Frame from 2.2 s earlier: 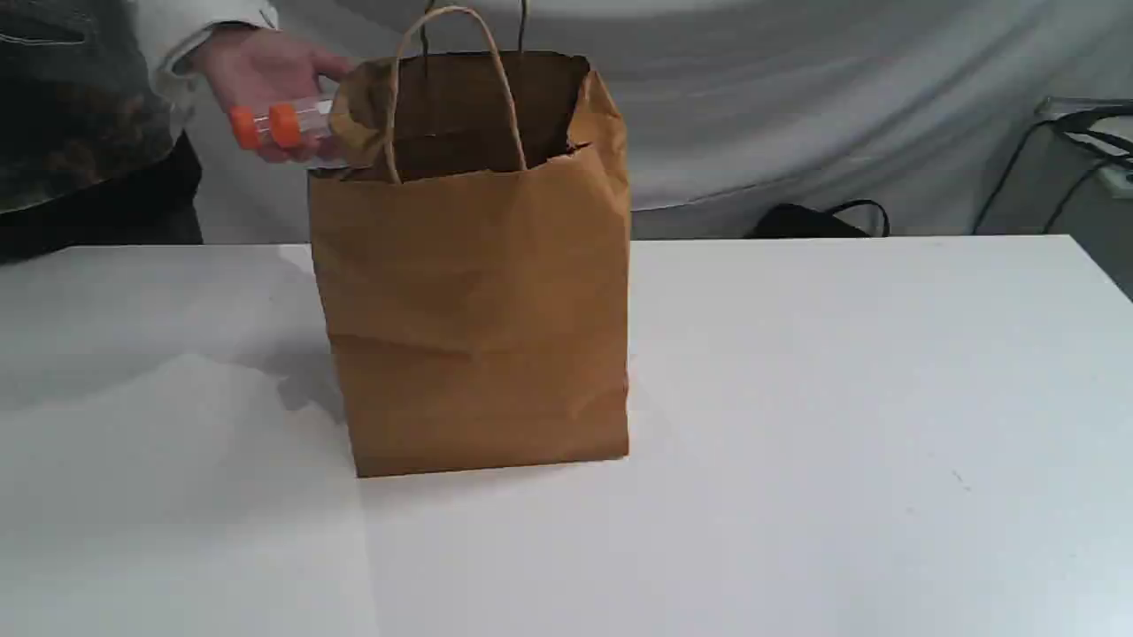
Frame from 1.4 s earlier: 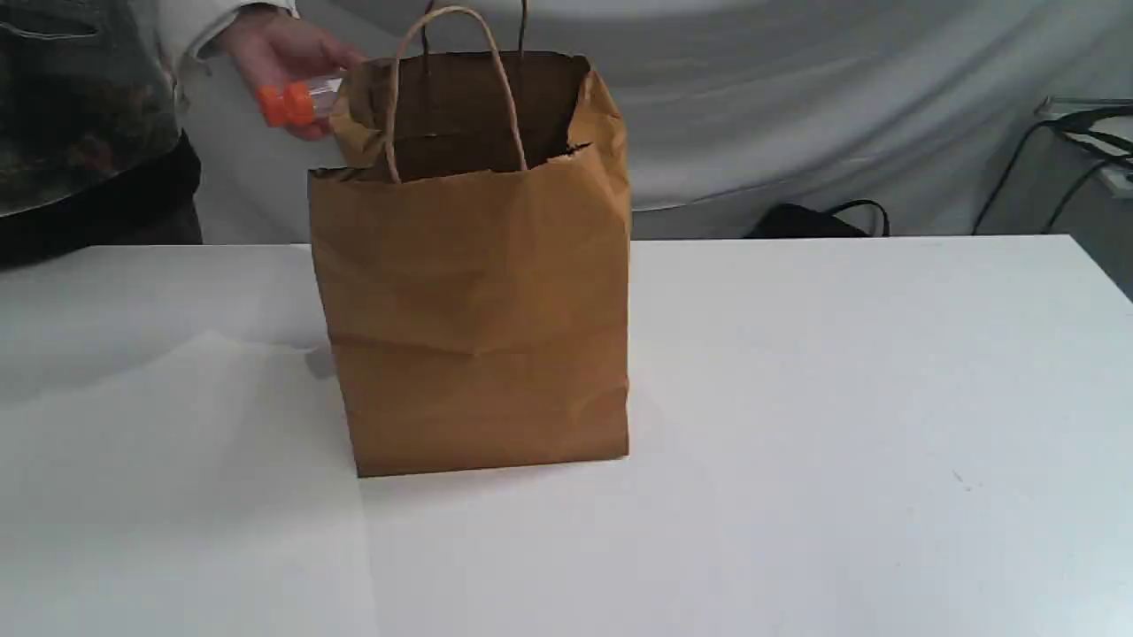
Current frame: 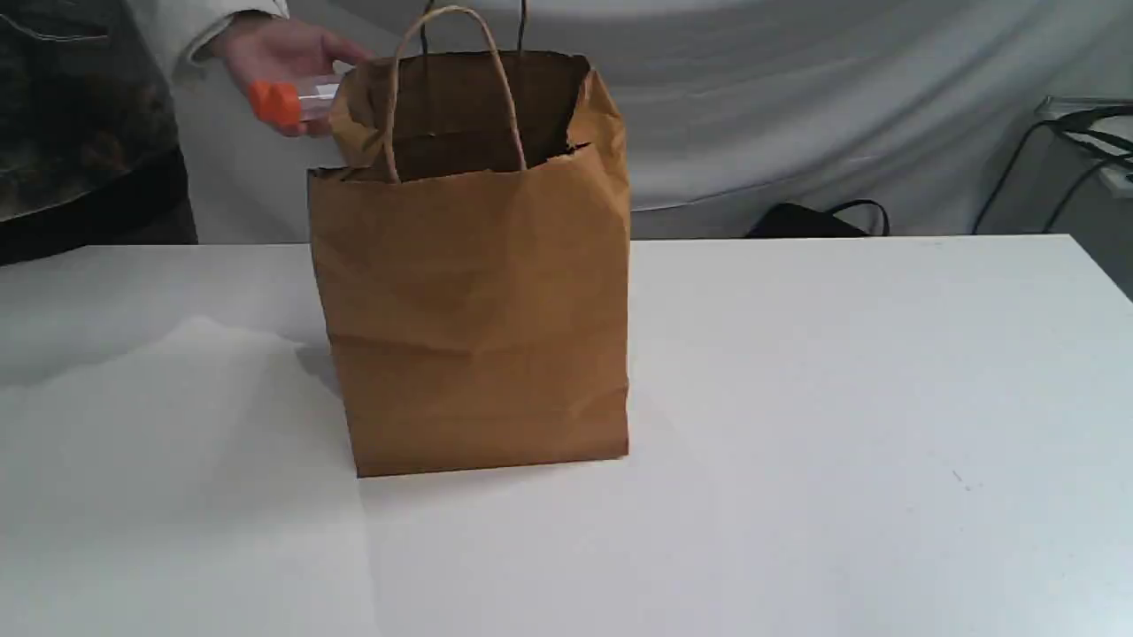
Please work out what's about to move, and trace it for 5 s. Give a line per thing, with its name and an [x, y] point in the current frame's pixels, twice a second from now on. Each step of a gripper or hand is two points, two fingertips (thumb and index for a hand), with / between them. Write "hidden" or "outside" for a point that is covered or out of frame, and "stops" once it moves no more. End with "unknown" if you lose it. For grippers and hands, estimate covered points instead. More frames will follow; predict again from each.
brown paper bag: [475, 265] [475, 265] [475, 265] [475, 265] [470, 266] [466, 266] [506, 249] [513, 234] [522, 236] [539, 257] [545, 259]
human hand: [374, 60]/[354, 111] [358, 73]/[346, 125] [359, 76]/[347, 128] [359, 80]/[348, 132] [360, 82]/[349, 133] [361, 83]/[351, 133] [361, 83]/[351, 133] [361, 83]/[351, 133] [362, 81]/[353, 130] [363, 75]/[357, 125] [363, 70]/[356, 117]
robot's left gripper: outside [317, 1]/outside [319, 62]/[406, 56] [356, 130]/[434, 126] [379, 149]/[444, 144] [404, 143]/[418, 141] [411, 143]/[411, 143] [389, 151]/[389, 151] [399, 152]/[399, 152] [450, 146]/[450, 146] [453, 148]/[453, 148]

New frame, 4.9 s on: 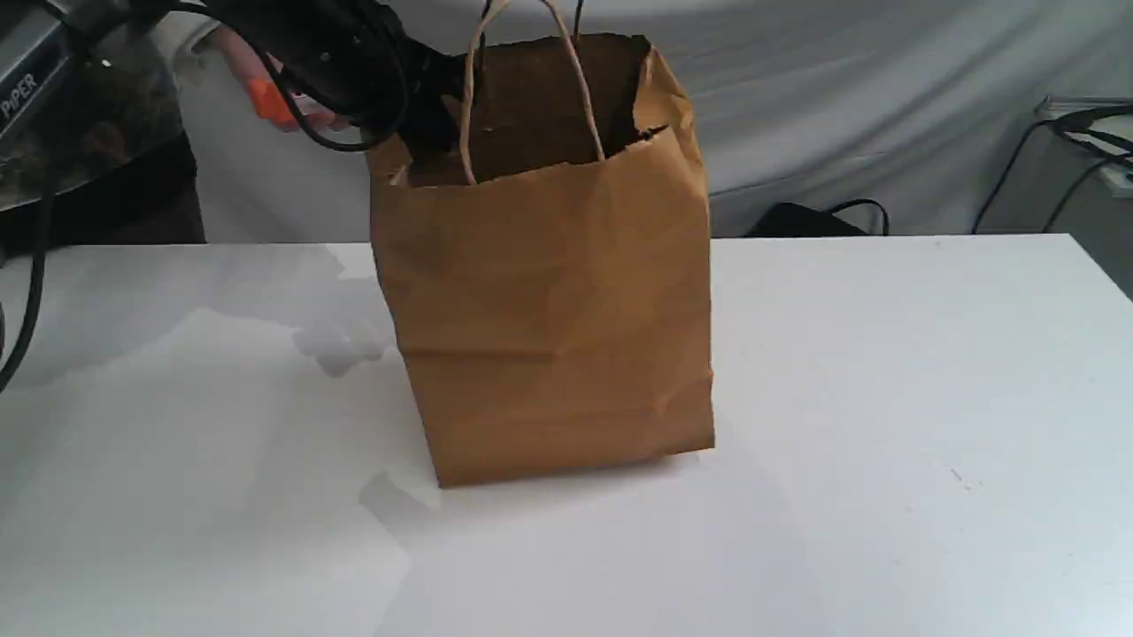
brown paper bag: [547, 258] [538, 260] [538, 260] [537, 261] [521, 253] [496, 237] [527, 219] [580, 283] [606, 263] [599, 267] [593, 268]
human hand: [363, 71]/[356, 119] [365, 67]/[358, 113] [365, 71]/[358, 119] [361, 72]/[353, 122] [359, 73]/[350, 125] [359, 74]/[349, 126] [365, 67]/[352, 120] outside outside [455, 21]/[425, 67] [474, 19]/[450, 60]
robot's left gripper: [453, 148]/[453, 148] [453, 149]/[453, 149] [453, 149]/[453, 149] [453, 149]/[453, 149] [453, 149]/[453, 149] [416, 119]/[416, 119] [419, 56]/[419, 56] [405, 201]/[405, 201] [425, 237]/[425, 237] [425, 300]/[425, 300] [423, 307]/[423, 307]
robot's right gripper: outside outside outside [464, 95]/[516, 22] [493, 127]/[517, 93] [501, 208]/[501, 208] [472, 68]/[472, 68] outside outside outside outside

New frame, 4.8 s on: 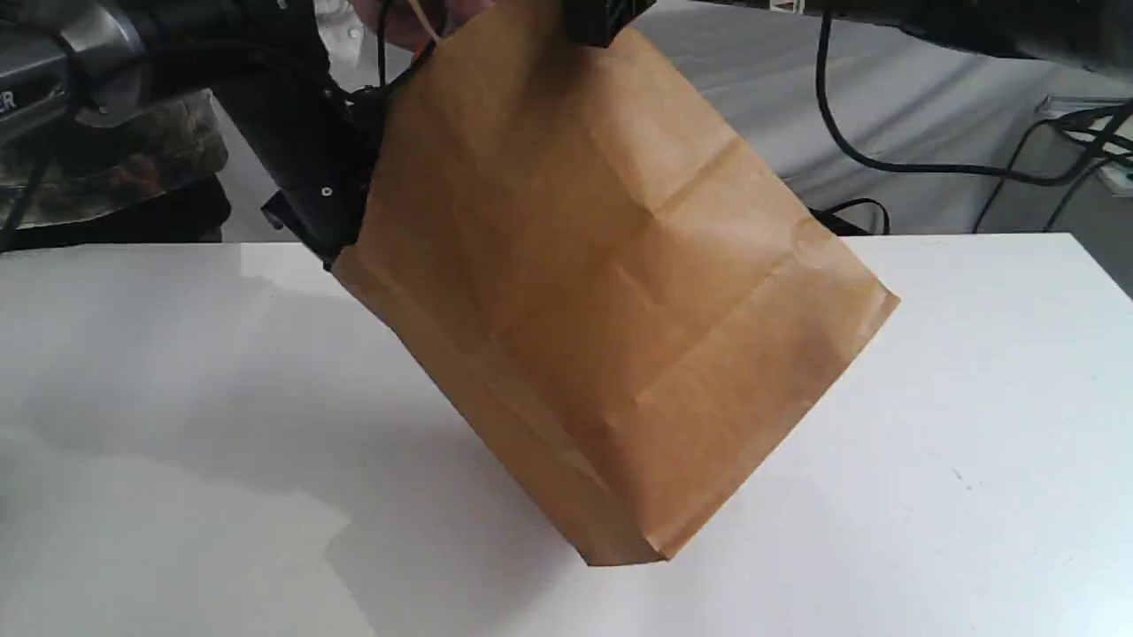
brown paper bag: [595, 273] [590, 264] [569, 262] [505, 253] [491, 249] [478, 246] [499, 283] [512, 287] stops
human hand: [467, 21]/[443, 64] [482, 18]/[457, 57] outside [212, 163]/[191, 188] [161, 161]/[143, 188] [110, 159]/[94, 188] [134, 150]/[117, 179] [134, 140]/[115, 165] [174, 106]/[155, 131] [200, 101]/[208, 107] [212, 117]/[243, 110]
robot's left gripper: [425, 322]/[425, 322] [416, 303]/[416, 303] [402, 265]/[402, 265] [359, 160]/[359, 160] [363, 125]/[363, 125] [365, 125]/[365, 125] [395, 182]/[395, 182] [387, 176]/[411, 180] [347, 133]/[439, 149] outside/[382, 19] outside
robot's right gripper: outside outside outside outside [494, 105]/[494, 105] [519, 115]/[519, 115] [544, 153]/[544, 153] [549, 138]/[550, 136] [521, 163]/[585, 58] [538, 82]/outside [565, 108]/outside

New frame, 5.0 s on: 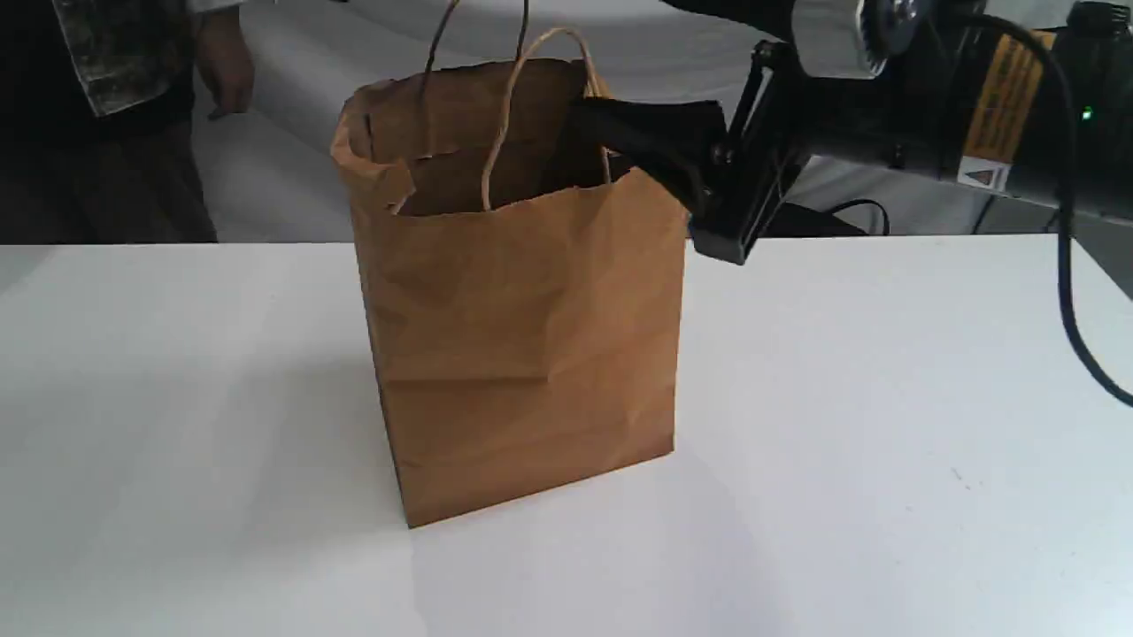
human hand: [212, 117]/[243, 110] [182, 131]/[214, 124] [138, 140]/[168, 131] [114, 140]/[125, 142] [90, 140]/[82, 154] [73, 138]/[50, 161] [83, 128]/[60, 151] [89, 130]/[70, 151] [90, 135]/[71, 155] stops
robot's right gripper: [565, 108]/outside outside outside outside outside outside outside outside outside stops

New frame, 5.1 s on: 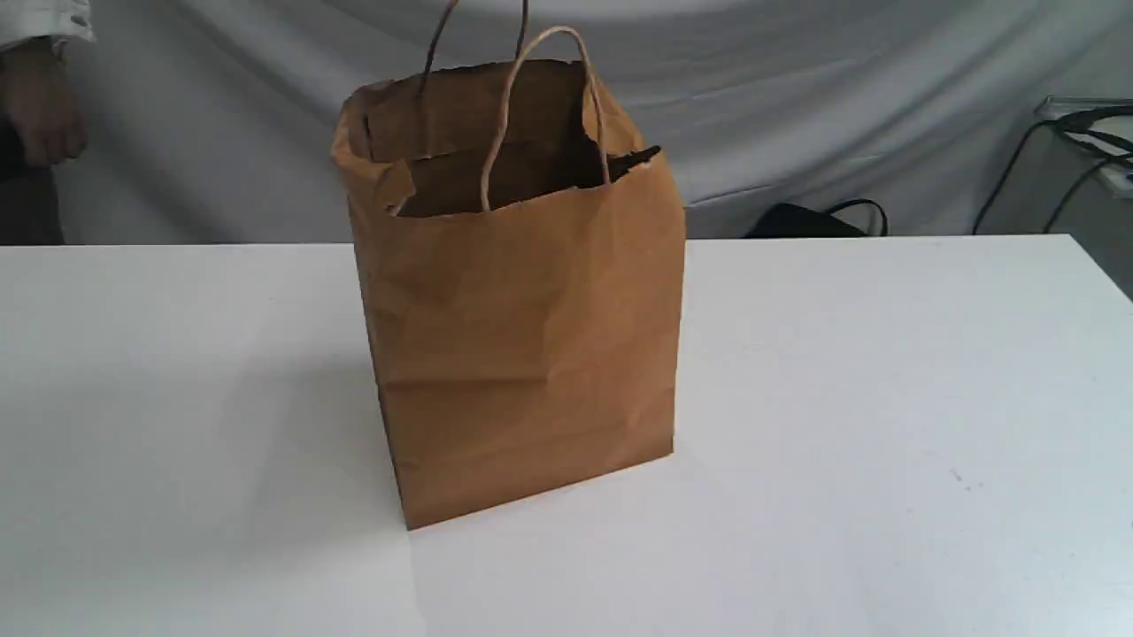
robot's right gripper: outside outside outside outside [1131, 534]/outside [1129, 569]/outside outside outside outside outside outside

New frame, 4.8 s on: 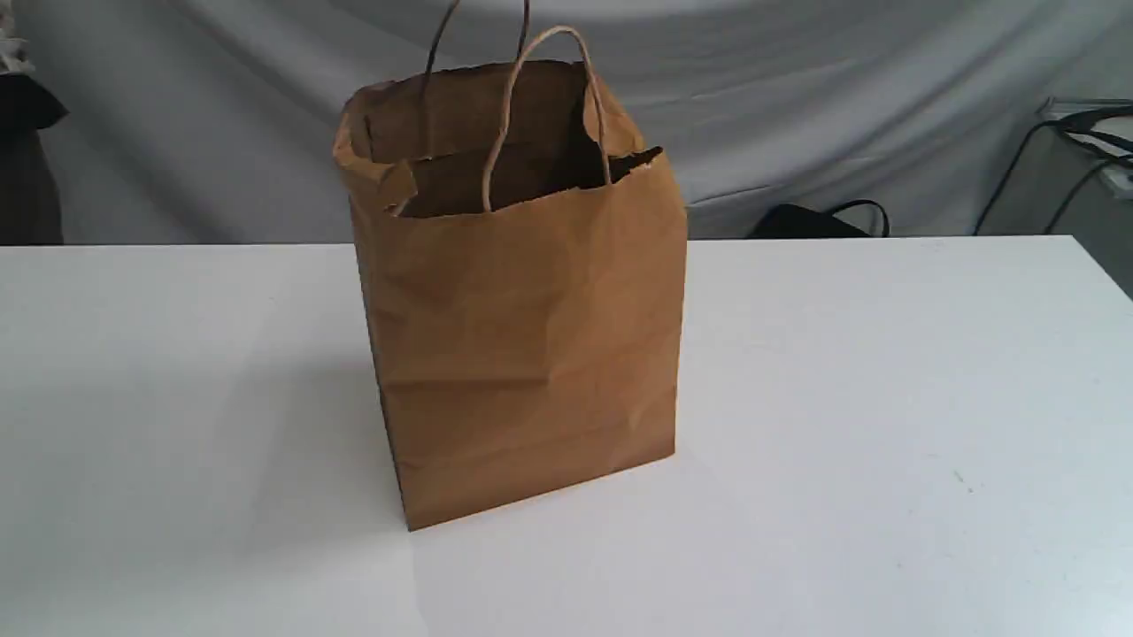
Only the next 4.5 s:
human hand: outside outside outside outside outside [138, 69]/[159, 90] [99, 111]/[83, 136] [133, 118]/[131, 140] [166, 124]/[178, 144] [193, 129]/[216, 147]

